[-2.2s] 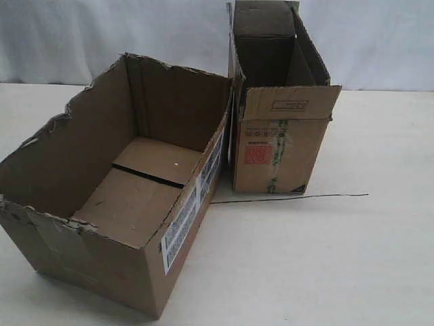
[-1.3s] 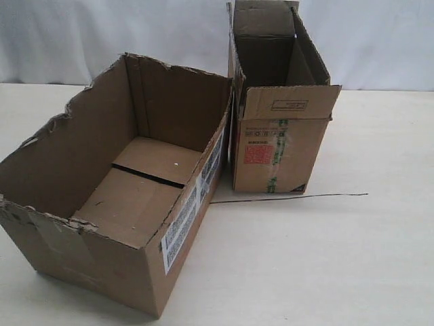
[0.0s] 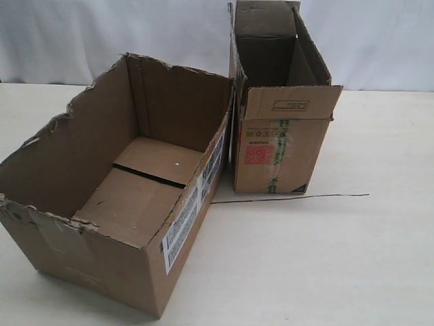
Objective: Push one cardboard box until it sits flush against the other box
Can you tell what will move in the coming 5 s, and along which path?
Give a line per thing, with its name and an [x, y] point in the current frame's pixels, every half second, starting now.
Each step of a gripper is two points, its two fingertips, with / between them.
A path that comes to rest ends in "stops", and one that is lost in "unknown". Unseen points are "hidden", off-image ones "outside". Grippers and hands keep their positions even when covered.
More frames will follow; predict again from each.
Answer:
large torn cardboard box: [122, 185] [122, 185] [122, 185] [122, 185] [122, 185] [124, 182] [126, 177] [128, 174] [128, 174] [128, 174] [132, 171]
robot's left gripper: outside outside outside outside outside outside [104, 265]/[104, 265] [108, 195]/[108, 195] [116, 132]/[116, 132] [49, 289]/[49, 289] [105, 279]/[105, 279]

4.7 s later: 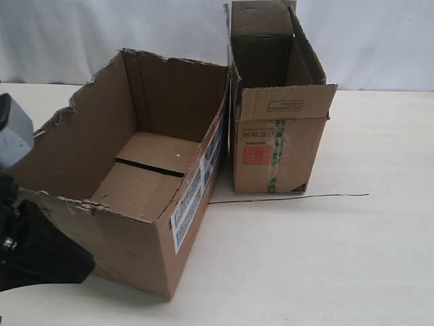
large torn cardboard box: [128, 174] [134, 169] [144, 151] [146, 140] [151, 128] [161, 117] [168, 109] [169, 108] [169, 108] [177, 108] [181, 108]
narrow cardboard box with green tape: [276, 102] [278, 102] [276, 100] [271, 99] [270, 99] [275, 99] [280, 100] [282, 101] [284, 102] [293, 102] [298, 102]
robot's left gripper: [82, 277]/[82, 277] [120, 266]/[120, 266] [143, 224]/[143, 224] [142, 189]/[142, 189] [145, 158]/[145, 158] [169, 144]/[169, 144] [195, 136]/[195, 136] [188, 102]/[188, 102] [35, 73]/[35, 73] [90, 94]/[90, 94] [119, 101]/[119, 101]

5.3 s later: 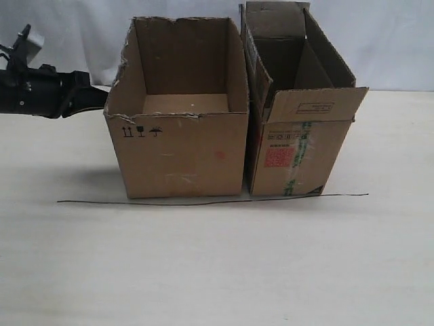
robot's left gripper: [114, 101]/[114, 101] [88, 97]/[88, 97] [12, 41]/[12, 41] outside outside outside outside outside outside outside outside

